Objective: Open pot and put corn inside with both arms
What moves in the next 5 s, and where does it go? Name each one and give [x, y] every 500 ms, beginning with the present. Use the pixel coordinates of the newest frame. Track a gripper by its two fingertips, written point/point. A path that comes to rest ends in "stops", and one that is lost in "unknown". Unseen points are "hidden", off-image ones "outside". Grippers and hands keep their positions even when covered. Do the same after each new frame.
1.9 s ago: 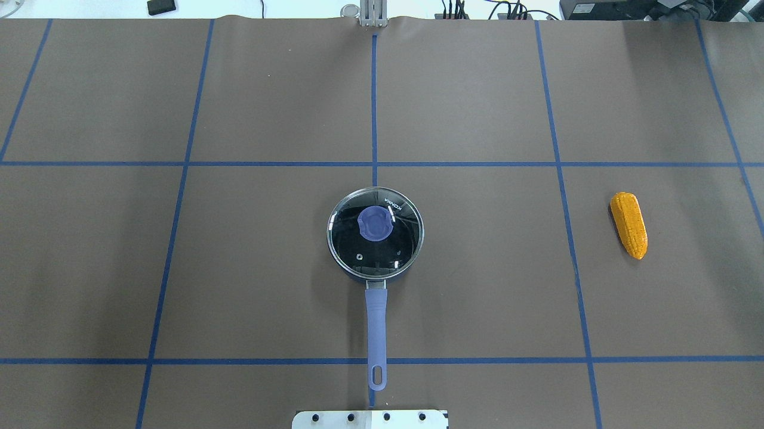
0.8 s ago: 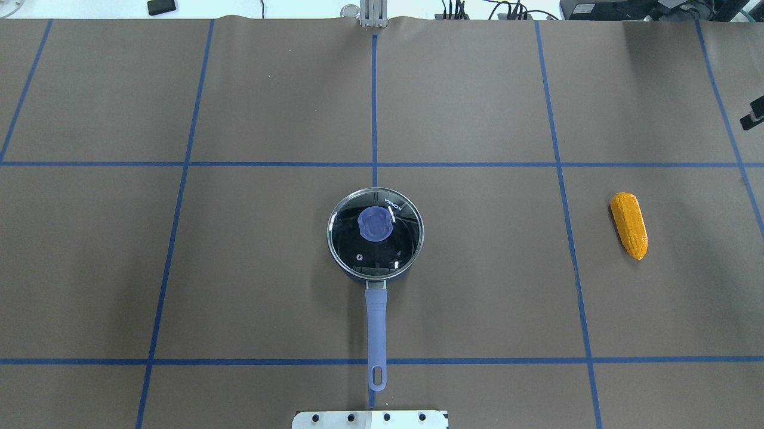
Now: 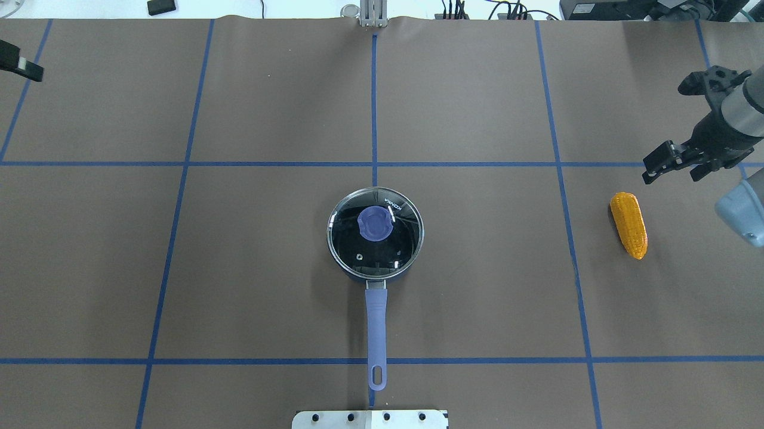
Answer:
yellow corn cob: [629, 225] [629, 225] [634, 224] [636, 224] [635, 223] [631, 218] [625, 193] [619, 166] [615, 144] stops
robot's left gripper: outside/[38, 76] [149, 109]/[198, 103] [239, 145]/[295, 139] [265, 164]/[322, 159] [272, 172]/[329, 167] [298, 171]/[353, 167] [328, 189]/[379, 186] [346, 212]/[396, 210] [353, 216]/[398, 214] [360, 217]/[393, 215] [361, 217]/[391, 216]
robot's right gripper: [646, 180]/[690, 177] [626, 206]/[669, 202] [627, 228]/[667, 220] [626, 232]/[664, 225] [623, 231]/[649, 227] [622, 226]/[639, 224] [616, 185]/[633, 184] [604, 155]/[623, 155] stops

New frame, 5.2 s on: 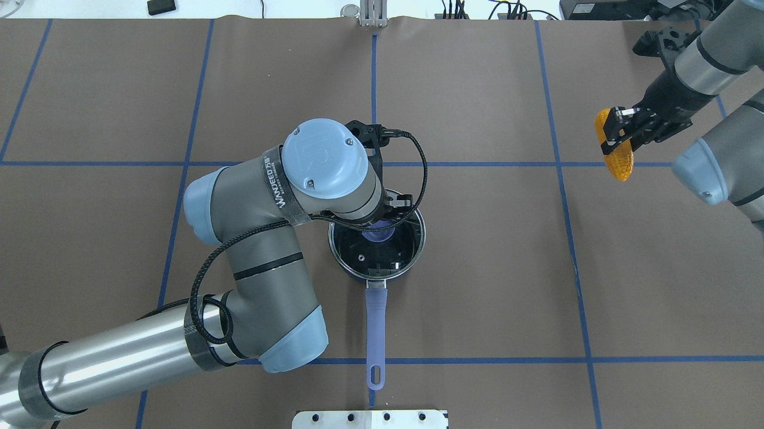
glass lid with blue knob: [376, 232] [373, 228] [312, 210] [245, 188] [180, 186] [115, 202] [99, 214] [100, 214] [101, 215] [100, 217] [94, 226]
yellow corn cob: [615, 144] [606, 132] [570, 120] [517, 124] [464, 133] [401, 161] [380, 193] [379, 215] [384, 240] [391, 242] [392, 241]
robot's left gripper: [362, 218]/[393, 217] [352, 214]/[385, 215] [301, 195]/[332, 199] [219, 169]/[248, 176] [139, 171]/[165, 180] [90, 190]/[113, 199] [80, 199]/[102, 209] [81, 199]/[103, 209] [82, 198]/[103, 208] [77, 203]/[99, 213] [71, 211]/[92, 220]
robot's right gripper: [603, 151]/[622, 152] [590, 136]/[610, 136] [559, 126]/[580, 128] [498, 131]/[519, 135] [430, 140]/[452, 144] [381, 160]/[403, 165] [369, 193]/[390, 197] [373, 221]/[394, 223] [373, 240]/[394, 242] [361, 224]/[401, 227] [370, 176]/[420, 181]

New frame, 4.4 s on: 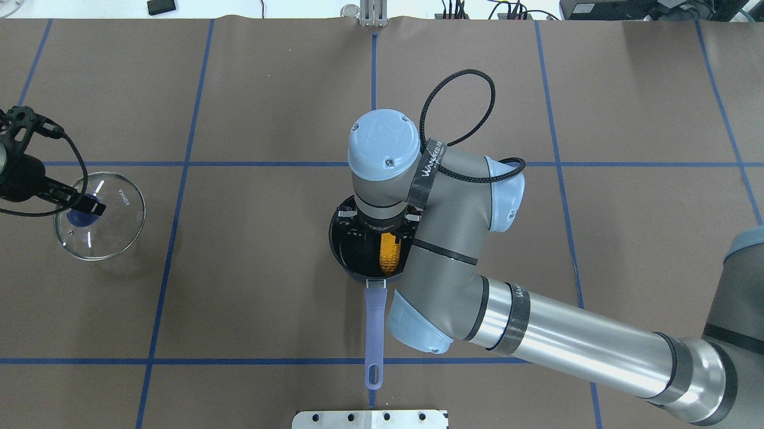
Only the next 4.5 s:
glass lid with blue knob: [100, 216] [95, 225] [90, 234] [95, 239] [98, 244] stops
robot's left gripper: [79, 202]/[100, 211] [71, 210]/[93, 218] [70, 219]/[91, 227] [76, 225]/[97, 233] [79, 228]/[100, 237] [80, 228]/[103, 238] [64, 214]/[94, 227] [5, 179]/[32, 193] outside outside
robot's right gripper: [363, 230]/[398, 232] [368, 180]/[419, 185] [379, 159]/[430, 165] [383, 156]/[434, 160] [383, 155]/[434, 160] [384, 151]/[435, 155] [407, 121]/[458, 128] [519, 89]/[567, 91] [628, 86]/[673, 84] [706, 99]/[751, 96]

